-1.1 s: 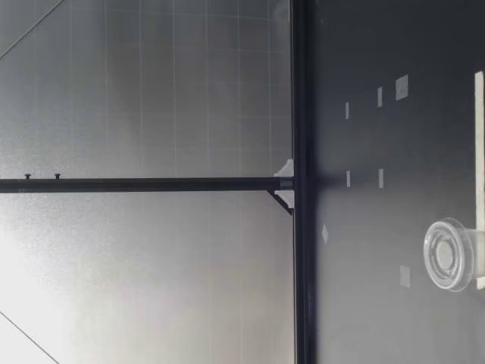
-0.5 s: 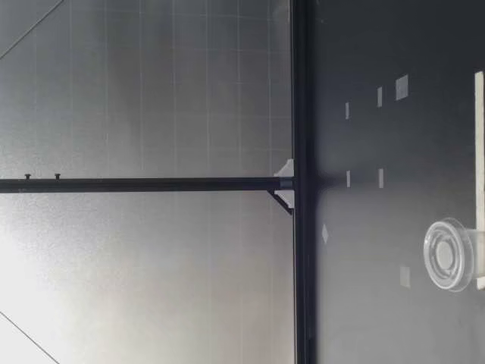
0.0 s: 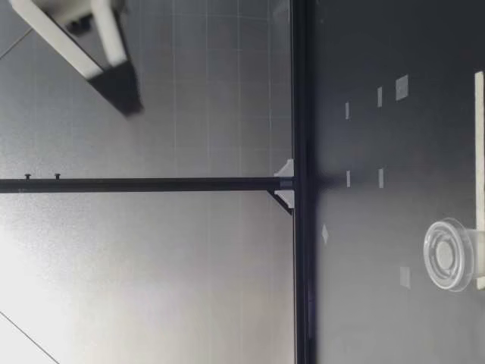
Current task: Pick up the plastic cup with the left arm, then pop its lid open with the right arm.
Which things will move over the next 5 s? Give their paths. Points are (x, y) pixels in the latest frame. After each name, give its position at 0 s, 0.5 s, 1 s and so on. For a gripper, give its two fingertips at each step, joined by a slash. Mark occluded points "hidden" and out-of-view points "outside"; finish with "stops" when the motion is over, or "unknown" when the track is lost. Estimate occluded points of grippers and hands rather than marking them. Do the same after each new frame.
clear plastic cup with lid: (454, 254) (454, 254) (454, 254) (454, 254) (454, 254) (454, 254) (452, 252) (459, 251) (460, 251) (264, 262) (234, 263)
left gripper: outside outside (292, 340)/(305, 349) (372, 317)/(394, 331) (425, 300)/(455, 312) (453, 289)/(480, 295) (457, 282)/(483, 280) (449, 265)/(483, 268) (450, 265)/(483, 262) (271, 271)/(279, 278) (248, 267)/(250, 269)
right gripper: (134, 114)/(137, 111) (258, 178)/(258, 175) (350, 223)/(347, 220) (391, 235)/(388, 231) (430, 239)/(425, 236) (432, 239)/(428, 236) (450, 230)/(445, 228) (470, 224)/(465, 222) (470, 224)/(465, 222) (271, 160)/(278, 158) (158, 157)/(184, 166)

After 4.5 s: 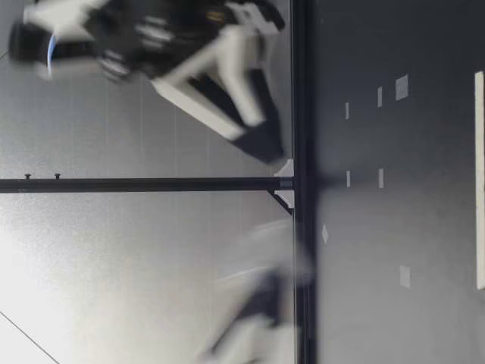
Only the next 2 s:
clear plastic cup with lid: (264, 262) (234, 263) (204, 264) (188, 261) (187, 261)
left gripper: (271, 271)/(279, 278) (248, 267)/(250, 269) (225, 262)/(220, 261) (214, 257)/(203, 254) (213, 256)/(202, 254)
right gripper: (271, 160)/(278, 158) (158, 157)/(184, 166) (45, 153)/(91, 175) (89, 170)/(119, 182) (153, 174)/(154, 179)

